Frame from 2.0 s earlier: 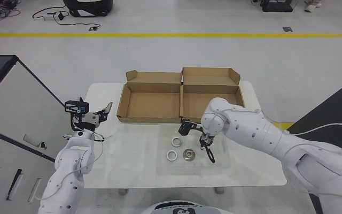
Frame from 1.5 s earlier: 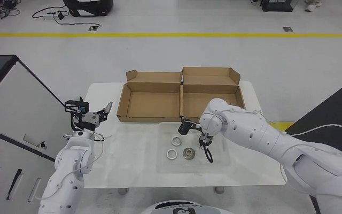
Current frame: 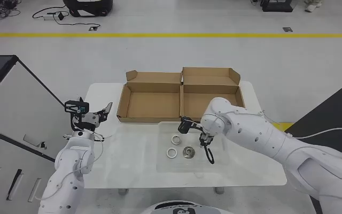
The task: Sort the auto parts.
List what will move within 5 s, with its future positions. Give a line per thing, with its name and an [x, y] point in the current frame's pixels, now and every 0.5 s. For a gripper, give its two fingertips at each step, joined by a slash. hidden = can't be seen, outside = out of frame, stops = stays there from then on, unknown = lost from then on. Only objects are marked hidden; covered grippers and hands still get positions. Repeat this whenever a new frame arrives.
robot's right gripper: [203, 147]/[207, 138] [202, 147]/[206, 137] [202, 146]/[205, 139] [202, 145]/[204, 139] [202, 144]/[204, 138] [201, 143]/[203, 139] [202, 140]/[202, 140] [196, 140]/[196, 140] [197, 139]/[197, 139] [209, 129]/[209, 128] [197, 123]/[197, 123]

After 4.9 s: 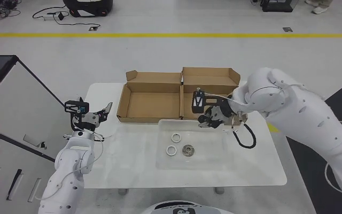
small silver bolt: [199, 126] [189, 119] [180, 113] [175, 109] [176, 109] [198, 103] [241, 119] [248, 127] [252, 125] [232, 127] [229, 125]
robot's right gripper: [201, 124]/[201, 124] [188, 116]/[188, 116] [179, 109]/[179, 109] [174, 107]/[174, 107] [175, 107]/[174, 106] [192, 97]/[192, 97] [241, 110]/[241, 109] [240, 123]/[239, 123] [262, 122]/[261, 121] [236, 122]/[235, 122] [214, 122]/[213, 121]

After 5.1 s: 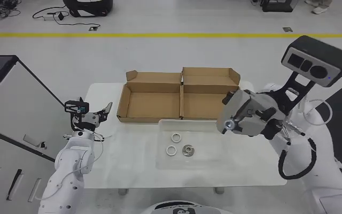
small silver bolt: [230, 125] [296, 109] [242, 110] [238, 110] [261, 118] [261, 118] [261, 118] [249, 103] [241, 79] [225, 79] [214, 84]
robot's right gripper: [223, 121]/[223, 120] [282, 106]/[280, 105] [235, 107]/[234, 106] [231, 108]/[230, 107] [251, 115]/[250, 114] [251, 115]/[250, 114] [251, 115]/[250, 114] [241, 101]/[241, 101] [239, 82]/[239, 81] [224, 72]/[224, 72] [215, 80]/[216, 80]

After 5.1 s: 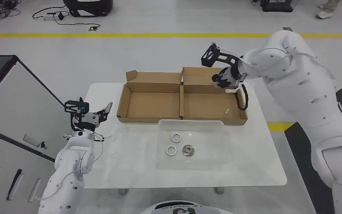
small silver bolt: [212, 85] [216, 93] [217, 101] [217, 105] [217, 108] [216, 111] stops
robot's right gripper: [214, 84]/[214, 84] [218, 92]/[218, 92] [219, 100]/[219, 100] [217, 105]/[217, 105] [217, 108]/[217, 108] [218, 111]/[218, 111] [217, 113]/[218, 111] [211, 112]/[217, 103] [204, 104]/[218, 86] [197, 93]/[211, 75] [201, 96]/[210, 77]

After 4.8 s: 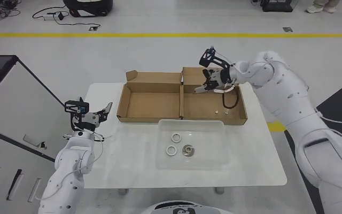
robot's left gripper: [79, 100]/[113, 104] [79, 100]/[113, 104] [79, 100]/[113, 104] [79, 100]/[113, 104] [79, 100]/[113, 104] [97, 80]/[130, 100] [136, 81]/[155, 114] [148, 78]/[160, 112] [158, 82]/[167, 116] [169, 98]/[172, 133] [180, 109]/[178, 145]
robot's right gripper: [194, 93]/[206, 74] [221, 102]/[225, 83] [263, 109]/[251, 92] [285, 108]/[267, 94] stops

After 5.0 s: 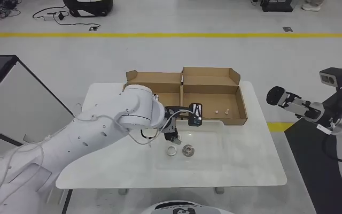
robot's left gripper: [180, 109]/[178, 145] [189, 114]/[188, 149] [190, 119]/[190, 152] [191, 123]/[191, 155] [191, 126]/[190, 156] [191, 126]/[190, 156] [191, 127]/[190, 157] [190, 130]/[189, 160] [193, 134]/[193, 159] [191, 141]/[191, 158] [189, 142]/[189, 156]

